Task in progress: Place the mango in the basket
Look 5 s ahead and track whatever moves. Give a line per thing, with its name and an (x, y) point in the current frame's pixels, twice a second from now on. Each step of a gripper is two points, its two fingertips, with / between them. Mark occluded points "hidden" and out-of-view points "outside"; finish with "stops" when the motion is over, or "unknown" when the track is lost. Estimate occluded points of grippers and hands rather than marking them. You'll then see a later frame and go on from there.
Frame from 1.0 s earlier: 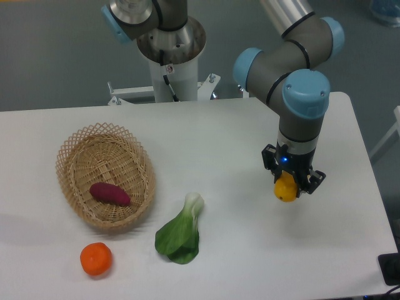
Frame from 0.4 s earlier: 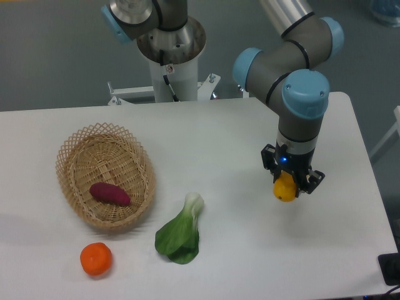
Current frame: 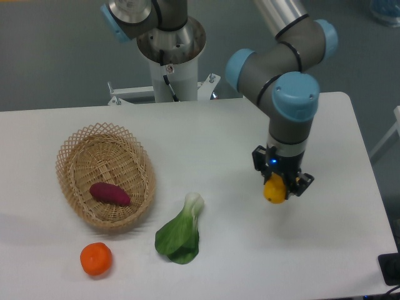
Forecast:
yellow mango: (277, 187) (241, 187) (195, 182) (153, 170) (119, 166) (105, 163) stops
gripper: (284, 192)/(275, 186) (245, 195)/(237, 188) (193, 195)/(186, 187) (151, 180)/(145, 171) (115, 177)/(108, 168) (102, 174)/(95, 163) (101, 177)/(85, 152) (111, 183)/(93, 159) (172, 193)/(149, 171) (237, 195)/(211, 172) (272, 186)/(248, 161)

